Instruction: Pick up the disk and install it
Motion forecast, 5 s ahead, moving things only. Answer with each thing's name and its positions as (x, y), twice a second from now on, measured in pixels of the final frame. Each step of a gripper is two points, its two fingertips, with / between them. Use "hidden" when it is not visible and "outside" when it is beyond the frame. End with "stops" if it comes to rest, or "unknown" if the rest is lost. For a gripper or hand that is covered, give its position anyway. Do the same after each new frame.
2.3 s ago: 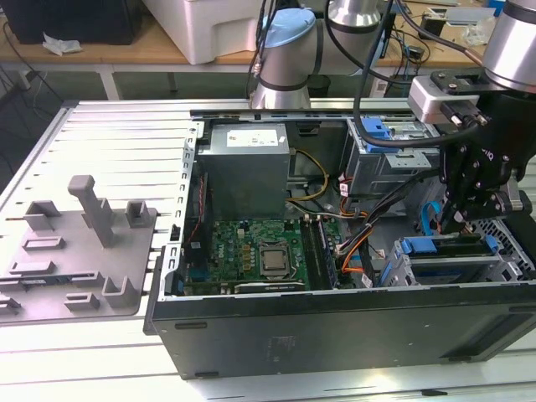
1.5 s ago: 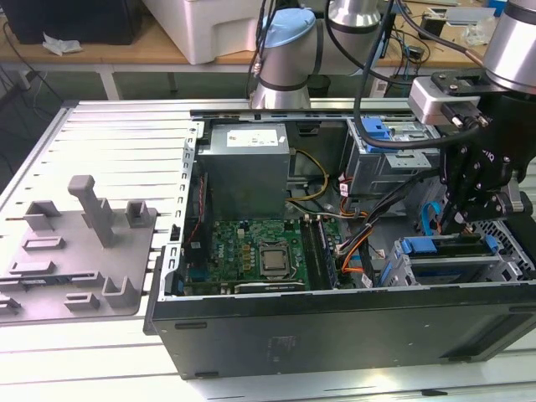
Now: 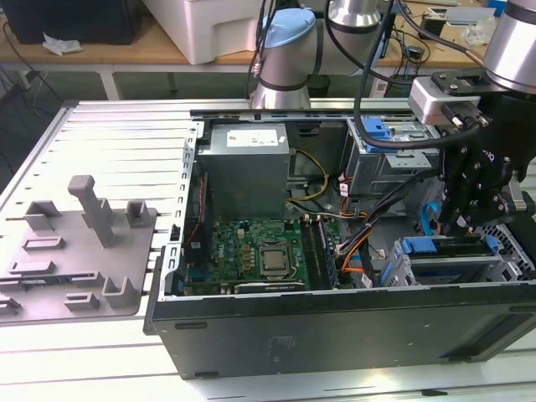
gripper: (447, 220)/(454, 232) (447, 217)/(454, 230) (447, 216)/(454, 228) (447, 216)/(454, 229) (449, 218)/(452, 226) (449, 220)/(451, 224) (451, 223)/(453, 228) (452, 225)/(455, 229) stops

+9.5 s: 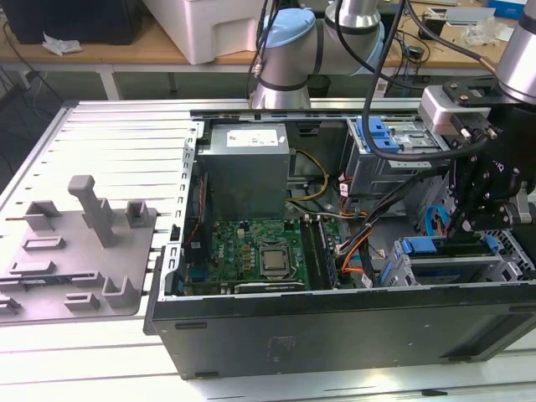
gripper: (457, 232)/(459, 236) (457, 232)/(459, 236) (456, 233)/(458, 237) (456, 233)/(458, 237) (455, 231)/(460, 240) (456, 224)/(463, 237) (462, 211)/(470, 224) (464, 200)/(471, 212) (461, 194)/(469, 207) stops

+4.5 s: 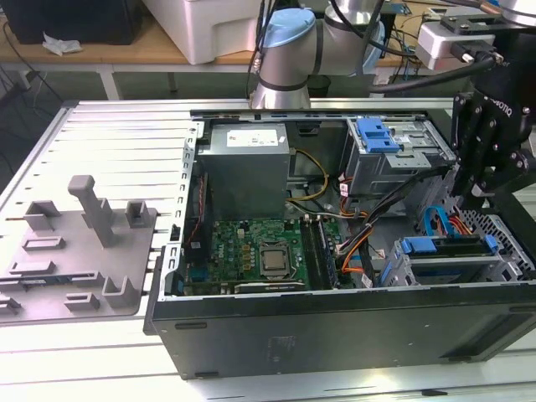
gripper: (460, 194)/(468, 207) (463, 197)/(468, 204) (471, 202)/(473, 205) (474, 213)/(476, 215) (471, 218)/(473, 221) (468, 223)/(470, 226) (465, 227)/(467, 230) (463, 230)/(464, 233) (461, 233)/(462, 236) (459, 235)/(461, 238) (458, 237)/(460, 240)

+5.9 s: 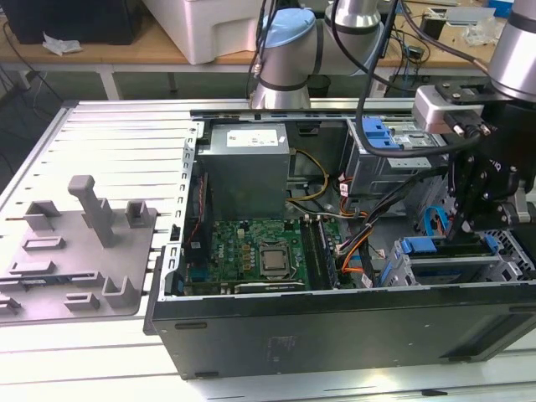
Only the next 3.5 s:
gripper: (458, 235)/(460, 238) (460, 232)/(462, 235) (462, 225)/(464, 228) (462, 218)/(464, 221) (460, 214)/(462, 217) (455, 214)/(455, 214) (446, 214)/(446, 215) (445, 214)/(446, 215)

